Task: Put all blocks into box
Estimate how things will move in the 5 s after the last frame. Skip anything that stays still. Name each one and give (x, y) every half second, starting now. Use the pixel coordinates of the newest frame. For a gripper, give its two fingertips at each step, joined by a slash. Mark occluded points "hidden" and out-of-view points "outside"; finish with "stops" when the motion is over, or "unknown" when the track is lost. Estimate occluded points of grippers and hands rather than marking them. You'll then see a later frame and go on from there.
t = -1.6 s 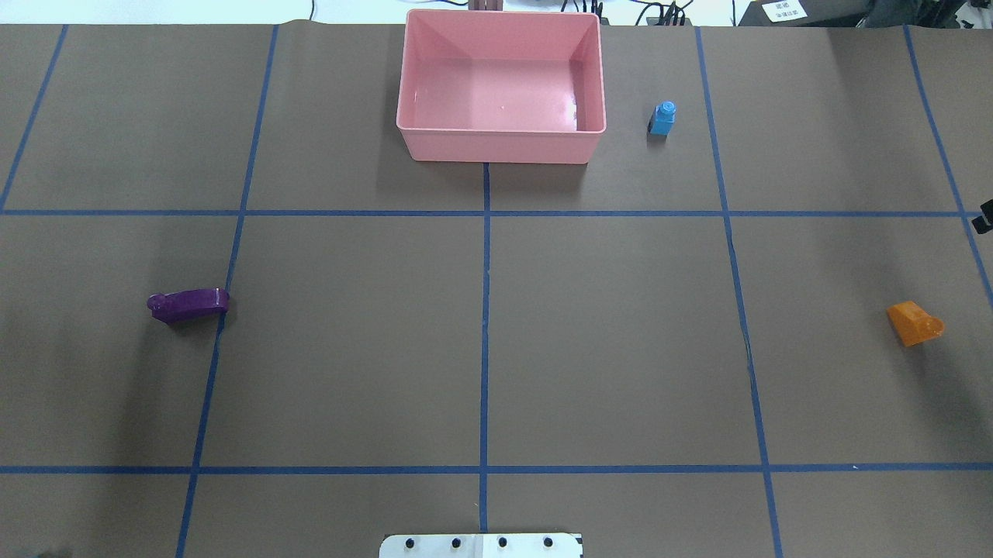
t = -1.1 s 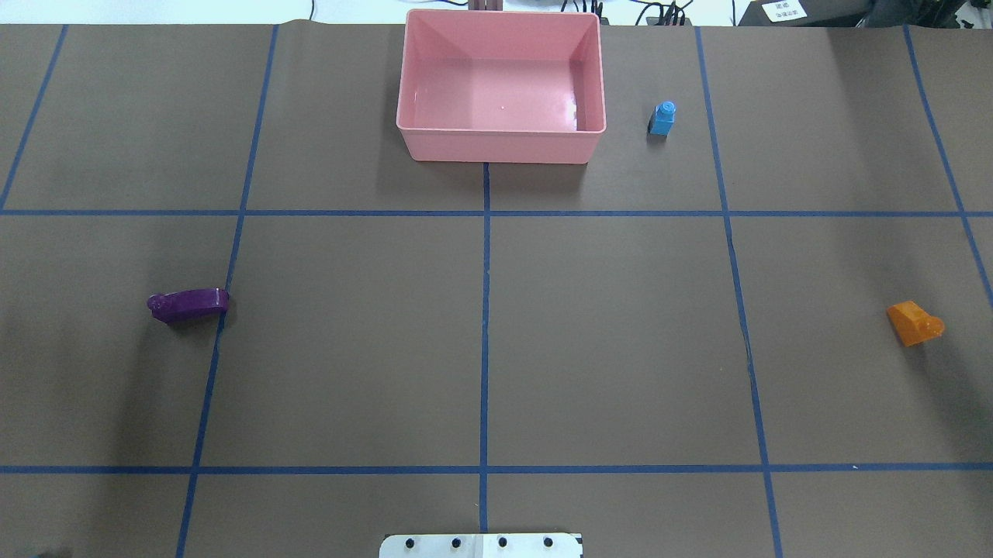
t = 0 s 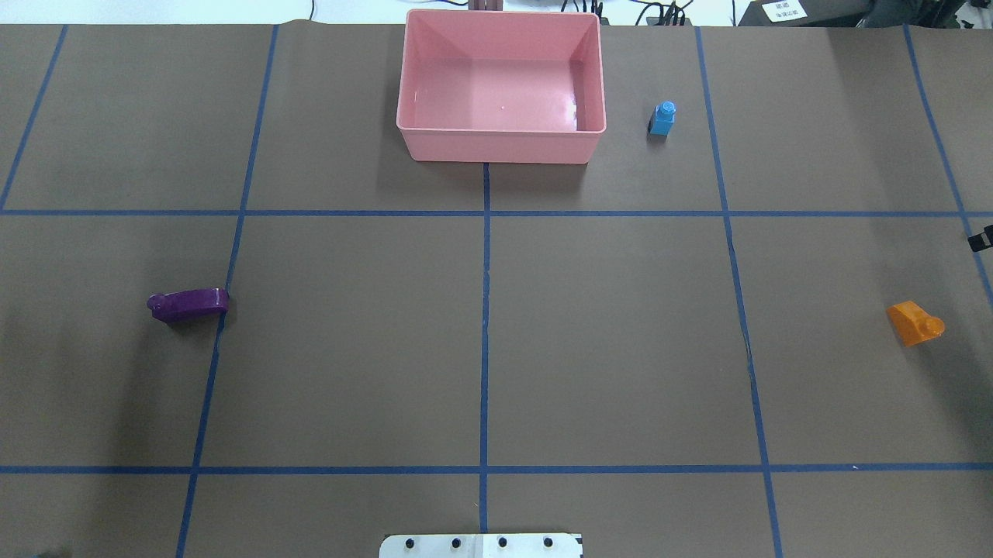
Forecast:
orange block: (915, 322) (915, 322) (915, 322) (915, 322) (916, 323) (880, 286) (779, 182) (678, 78) (618, 76) (561, 82) (552, 120)
robot's left gripper: outside outside outside outside outside outside outside outside/(7, 255) (14, 233)/(46, 262) (94, 277)/(118, 313) (143, 296)/(163, 340)
robot's right gripper: (974, 244)/outside (932, 254)/(981, 248) (906, 296)/(957, 289) (893, 321)/(942, 311) (896, 327)/(930, 321) (893, 317)/(911, 313) (802, 206)/(822, 206) (665, 78)/(687, 84) (587, 47)/(608, 54) (541, 79)/(561, 85) (526, 94)/(552, 102)

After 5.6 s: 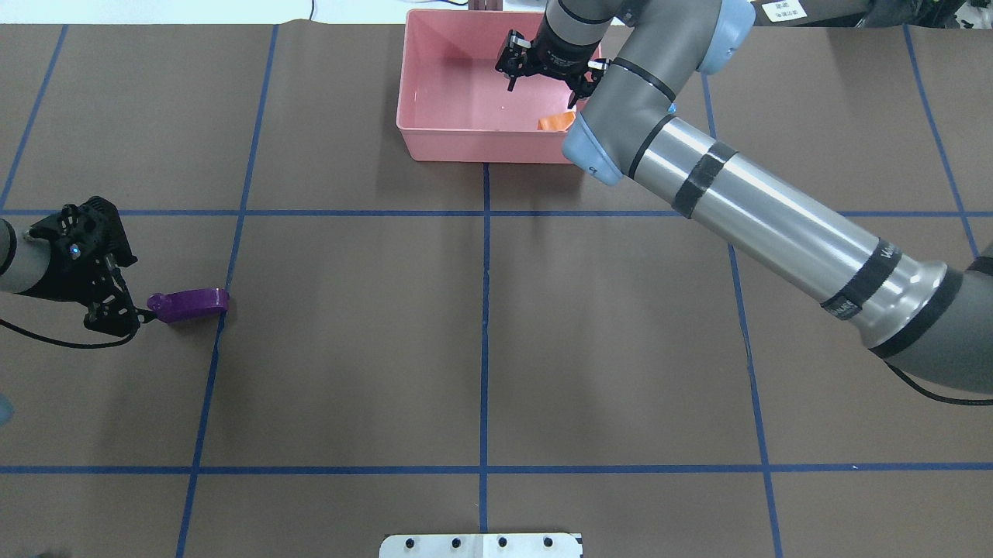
purple block: (189, 304) (189, 304) (189, 304) (189, 304) (209, 288) (278, 236) (342, 182) (407, 127) (447, 95) (447, 101) (456, 110)
robot's left gripper: (135, 266)/(153, 317) (162, 275)/(178, 326) (176, 276)/(192, 325) (173, 286)/(187, 325) (186, 290)/(195, 308) (266, 236)/(282, 248) (383, 170)/(405, 173) (433, 108)/(456, 109) (434, 85)/(455, 85) (430, 77)/(452, 76) (421, 58)/(471, 57)
robot's right gripper: (514, 88)/(568, 103) (551, 90)/(605, 108) (604, 92)/(657, 113) (617, 96)/(670, 118) (621, 97)/(674, 119) (658, 103)/(710, 123) (673, 99)/(723, 114) (655, 92)/(705, 105) (639, 101)/(687, 114) (636, 106)/(681, 116) (646, 111)/(676, 118)

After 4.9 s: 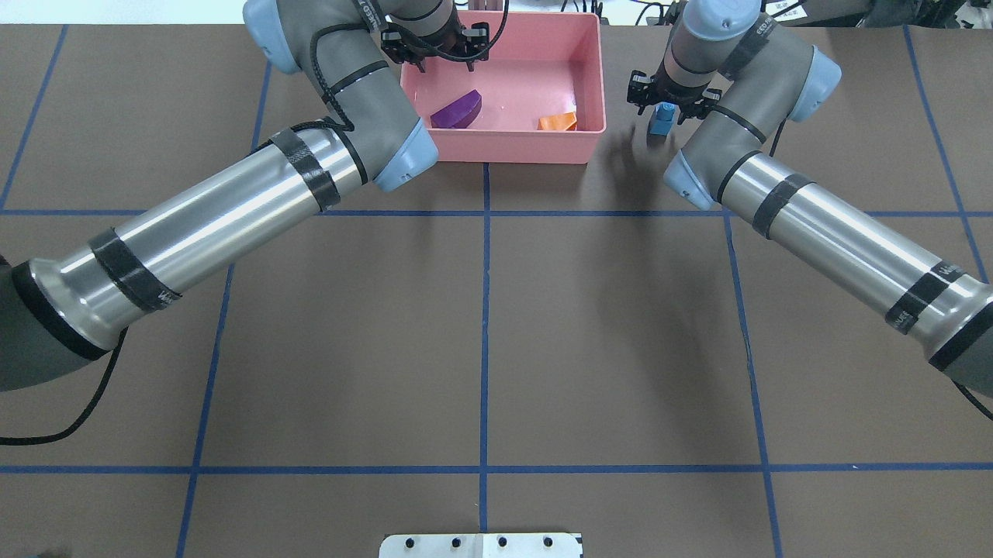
small blue block: (663, 118) (665, 96) (624, 68) (563, 76) (520, 98) (489, 122) stops
robot's left gripper: (425, 66)/(466, 65) (381, 44)/(435, 41) (260, 93)/(311, 94) (168, 164)/(218, 170) (67, 271)/(123, 284) (16, 353)/(75, 375) (13, 418)/(73, 439) outside/(52, 525) outside outside outside
robot's right gripper: (643, 110)/(680, 119) (659, 86)/(677, 91) (617, 22)/(637, 30) (549, 59)/(568, 67) (511, 76)/(555, 93) (542, 33)/(596, 58) (687, 83)/(747, 98) (806, 172)/(869, 175) (823, 187)/(887, 190) stops

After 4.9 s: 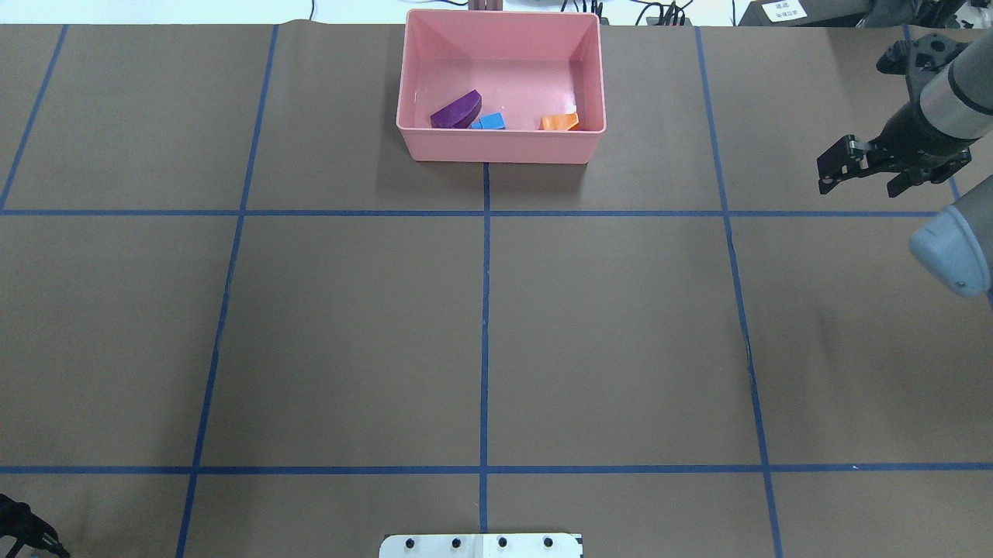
long blue block: hidden hidden (101, 530) (157, 458) (260, 328) (364, 197) (441, 96) (449, 67) (452, 91) stops
robot's left gripper: outside outside outside (153, 485)/(174, 491) (255, 322)/(278, 325) (352, 184)/(376, 184) (426, 88)/(449, 86) (439, 56)/(460, 53) (428, 46)/(467, 42) (423, 41)/(479, 34) (426, 39)/(482, 33)
robot's right gripper: (822, 189)/(886, 191) (827, 192)/(891, 195) (862, 215)/(926, 212) (941, 247)/outside outside outside outside outside outside outside outside

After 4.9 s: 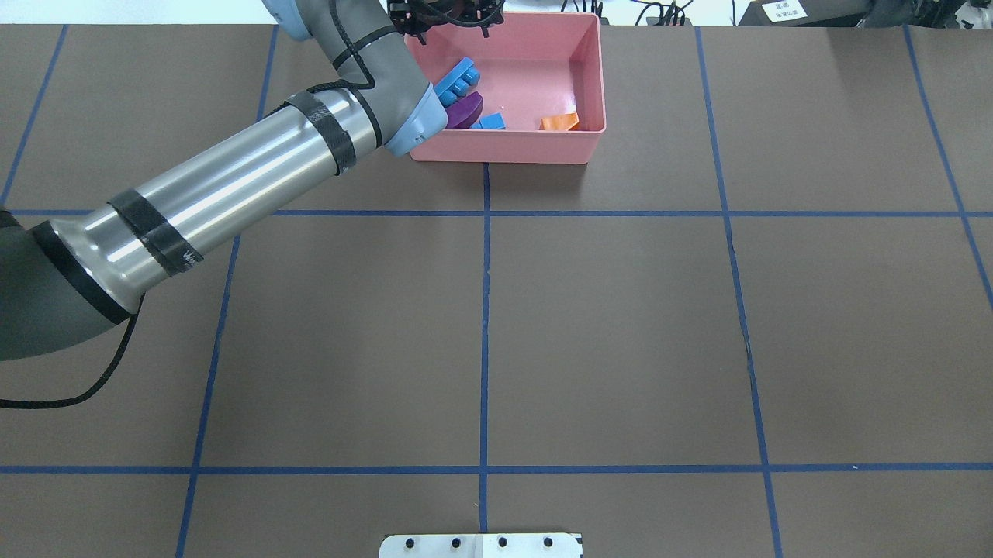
green block: hidden hidden hidden hidden hidden (922, 207) (671, 110) (531, 72) (479, 95) (461, 127) (461, 127)
robot's left gripper: (425, 40)/(481, 34) (427, 40)/(484, 34) (428, 40)/(485, 34) (424, 27)/(482, 23) (363, 4)/(427, 12) outside/(251, 1) outside/(82, 7) outside outside outside outside
robot's right gripper: outside outside outside outside (986, 284)/outside (812, 131)/(833, 137) (598, 77)/(619, 85) (505, 58)/(524, 68) (467, 51)/(500, 69) (606, 35)/(658, 66) (902, 111)/(951, 130)

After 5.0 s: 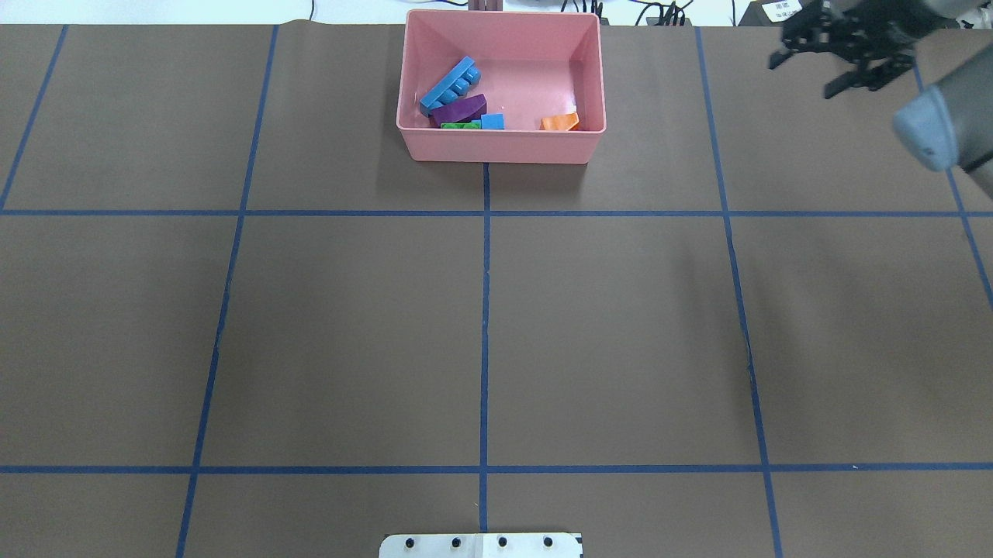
robot's right gripper: (918, 120)/(968, 137) outside outside outside outside outside outside outside outside outside outside

